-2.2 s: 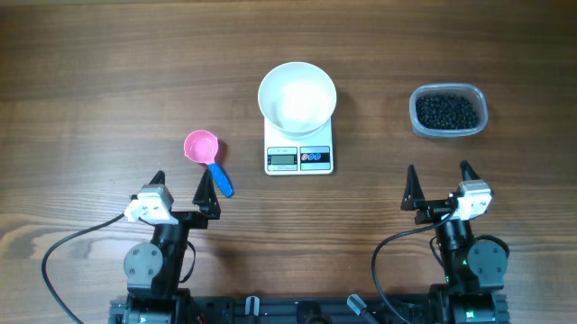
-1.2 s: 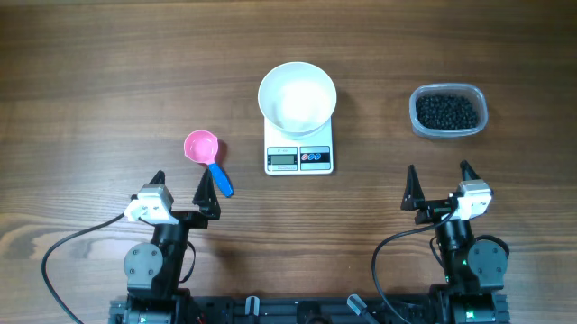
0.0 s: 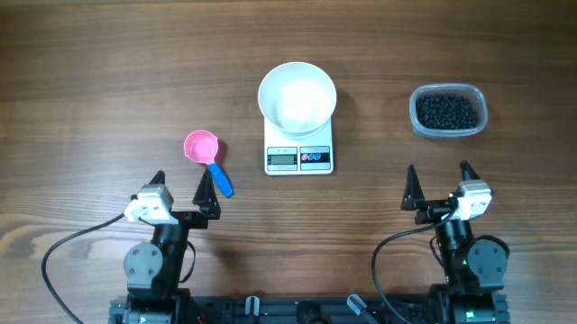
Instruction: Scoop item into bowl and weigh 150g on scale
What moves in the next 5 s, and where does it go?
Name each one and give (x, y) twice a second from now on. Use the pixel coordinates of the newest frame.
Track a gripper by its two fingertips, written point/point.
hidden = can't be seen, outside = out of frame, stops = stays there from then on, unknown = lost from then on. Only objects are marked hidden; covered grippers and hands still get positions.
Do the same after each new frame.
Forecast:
robot's left gripper: (163, 172)/(207, 172) (163, 172)/(207, 172) (163, 172)/(207, 172) (163, 172)/(207, 172) (158, 160)/(205, 166) (160, 160)/(204, 165) (169, 146)/(212, 145) (203, 166)/(239, 161) (208, 173)/(239, 157) (197, 178)/(229, 157) (185, 185)/(216, 157)

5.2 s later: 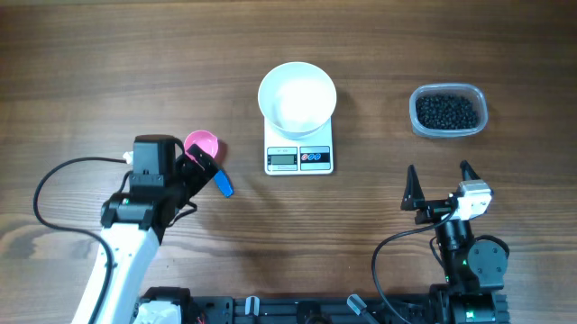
pink scoop with blue handle: (206, 157) (206, 157) (206, 157) (204, 166) (202, 175) (203, 184) (210, 193) (216, 202) stops
robot's left gripper: (180, 189)/(210, 159) (181, 180)/(206, 153) (190, 164)/(205, 148) (199, 156)/(199, 156) (194, 168)/(194, 168) (192, 177)/(192, 177) (208, 185)/(208, 185) (207, 210)/(207, 210) (207, 212)/(207, 211) stops
robot's right gripper: (412, 166)/(462, 162) (412, 166)/(462, 162) (412, 166)/(462, 162) (412, 166)/(462, 162) (412, 166)/(462, 162) (412, 166)/(462, 162) (412, 166)/(462, 162) (412, 166)/(462, 162) (412, 166)/(462, 162) (412, 166)/(461, 162) (398, 169)/(401, 178)

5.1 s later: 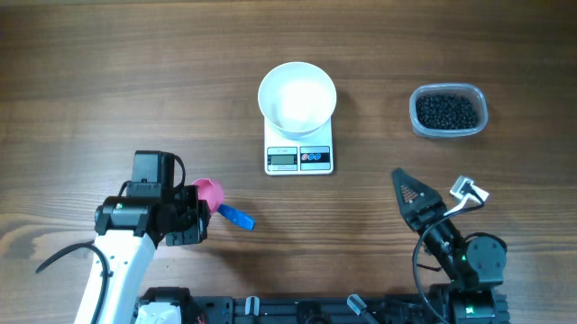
pink scoop with blue handle: (217, 202) (217, 200) (217, 189) (227, 182) (243, 184) (247, 184) (252, 188) stops
robot's left gripper: (209, 215)/(209, 215) (209, 215)/(209, 215) (209, 204)/(209, 204) (217, 192)/(216, 192) (240, 196)/(240, 196) (243, 198)/(243, 197) (248, 201)/(248, 200) (248, 201)/(248, 201) (250, 201)/(250, 201) (249, 201)/(249, 201) (250, 204)/(249, 195)
robot's right gripper: (394, 172)/(398, 179) (371, 179)/(385, 182) (355, 182)/(369, 186) (301, 210)/(320, 198) (256, 207)/(271, 198) (257, 201)/(268, 195) (262, 198)/(270, 195) (264, 197)/(268, 195) (264, 198)/(267, 197) stops

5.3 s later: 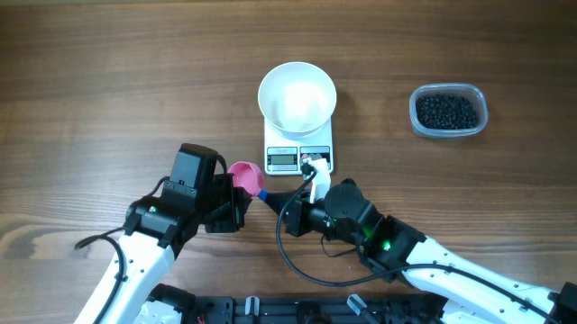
pink scoop with blue handle: (255, 187) (255, 187) (255, 186) (253, 188) (253, 187) (259, 184) (288, 181) (329, 198) (368, 207) (428, 214) (447, 201)
robot's left gripper: (250, 198)/(250, 198) (250, 197)/(250, 197) (251, 197)/(251, 197) (250, 199)/(250, 199) (250, 199)/(250, 199) (250, 203)/(250, 194) (244, 198)/(245, 177) (225, 209)/(240, 170) (224, 204)/(238, 173) (239, 191)/(239, 191) (269, 178)/(269, 178)
robot's right gripper: (269, 197)/(269, 197) (268, 199)/(268, 198) (266, 203)/(267, 203) (264, 203)/(264, 203) (264, 202)/(264, 202) (264, 199)/(265, 198) (301, 196)/(302, 196) (340, 213)/(341, 213) (375, 233)/(376, 233) (438, 239)/(439, 238) (456, 228)/(457, 229)

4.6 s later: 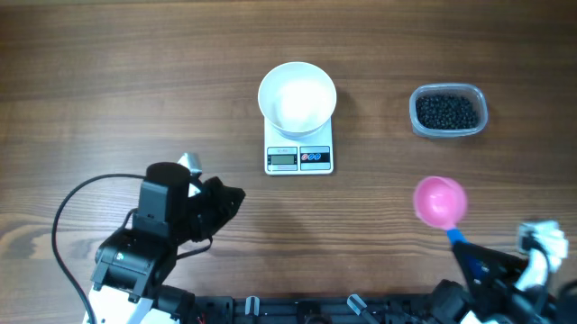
pink scoop with blue handle: (446, 215) (447, 197) (437, 170) (443, 166) (445, 165) (446, 163) stops
robot's left gripper: (243, 194)/(243, 194) (277, 175)/(277, 175) (300, 169)/(300, 169) (308, 159)/(308, 159) (308, 156)/(308, 156) (308, 153)/(308, 153) (307, 152)/(307, 152) (307, 153)/(307, 153) (306, 154)/(306, 154) stops
robot's right gripper: (458, 244)/(459, 244) (450, 221)/(451, 221) (436, 194)/(438, 195) (442, 191)/(443, 191) stops

